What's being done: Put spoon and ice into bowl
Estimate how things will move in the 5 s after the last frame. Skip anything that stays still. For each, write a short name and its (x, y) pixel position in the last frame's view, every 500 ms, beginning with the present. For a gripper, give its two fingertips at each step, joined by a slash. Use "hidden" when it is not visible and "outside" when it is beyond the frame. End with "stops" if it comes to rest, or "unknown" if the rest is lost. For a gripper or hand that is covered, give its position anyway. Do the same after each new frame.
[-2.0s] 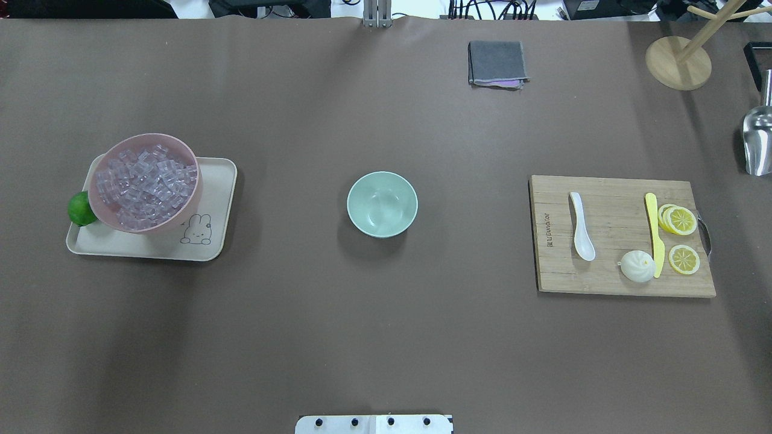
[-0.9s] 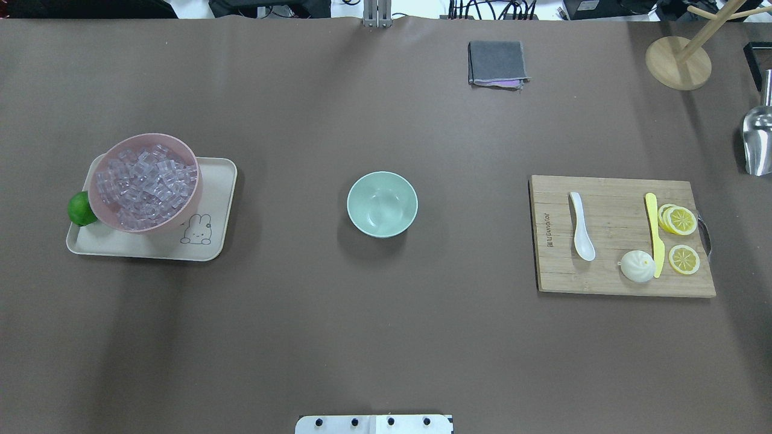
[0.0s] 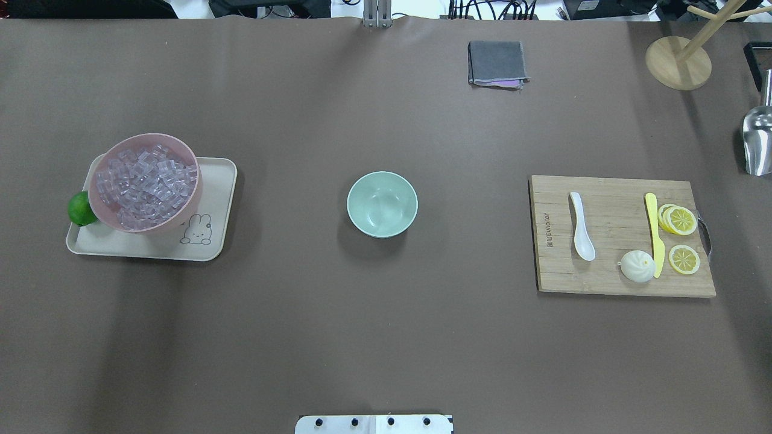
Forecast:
white ceramic spoon: (583, 229) (583, 229) (583, 229) (583, 229) (583, 229) (583, 229) (583, 229) (585, 231) (577, 228) (544, 214) (495, 206)
robot's left gripper: outside outside outside outside outside outside outside/(21, 128) outside/(44, 126) (10, 144)/(57, 126) (50, 153)/(97, 137) (87, 158)/(129, 143)
robot's right gripper: outside outside outside outside (680, 191)/(719, 191) (594, 206)/(632, 205) (564, 214)/(596, 214) (569, 217)/(590, 216) (574, 218)/(581, 217) (547, 203)/(555, 203) (487, 182)/(495, 183)

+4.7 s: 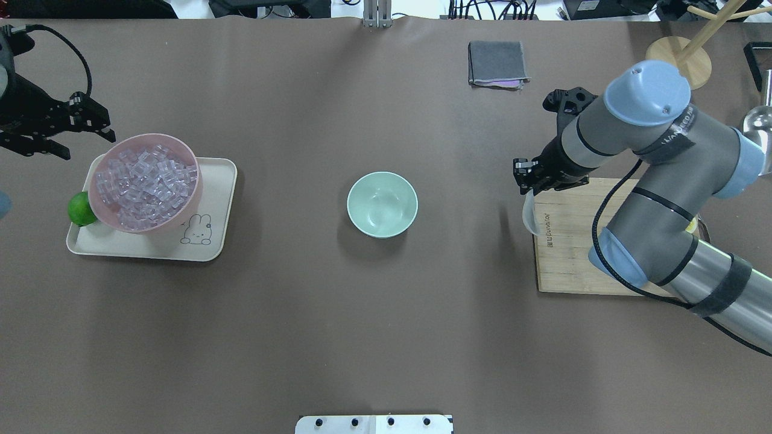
white ceramic spoon: (530, 207) (469, 205) (409, 202) (386, 199) (378, 195) (380, 193) stops
clear ice cube: (141, 168) (141, 168) (141, 168) (141, 168) (141, 168) (141, 168) (143, 166) (161, 162) (248, 158) (327, 154) (353, 152)
robot's left gripper: (69, 154)/(113, 139) (100, 163)/(141, 149) (111, 173)/(149, 162) (118, 173)/(152, 163) (125, 170)/(156, 161) (127, 171)/(155, 162) (137, 168)/(149, 165) (148, 161)/(160, 158) (225, 151)/(237, 147) (330, 158)/(341, 153) (352, 167)/(376, 156)
robot's right gripper: (522, 190)/(530, 191) (457, 179)/(464, 181) (399, 181)/(407, 184) (381, 186)/(389, 188) (380, 178)/(388, 180) (382, 173)/(390, 176) (364, 160)/(406, 176) (415, 148)/(460, 164) (540, 157)/(587, 165) (636, 178)/(684, 178) (681, 186)/(729, 183)

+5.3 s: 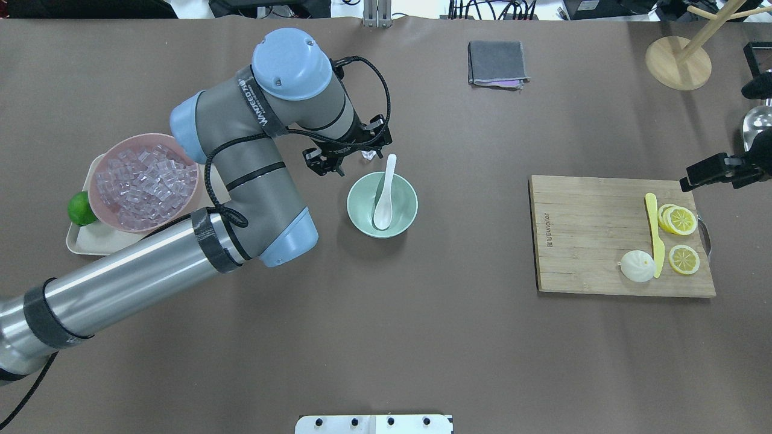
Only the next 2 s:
robot's left gripper: (334, 175)/(375, 156) (314, 175)/(358, 159) (207, 153)/(259, 152) (35, 123)/(88, 138) outside
robot's right gripper: (686, 186)/(734, 183) (703, 186)/(751, 182) (743, 182)/outside outside outside

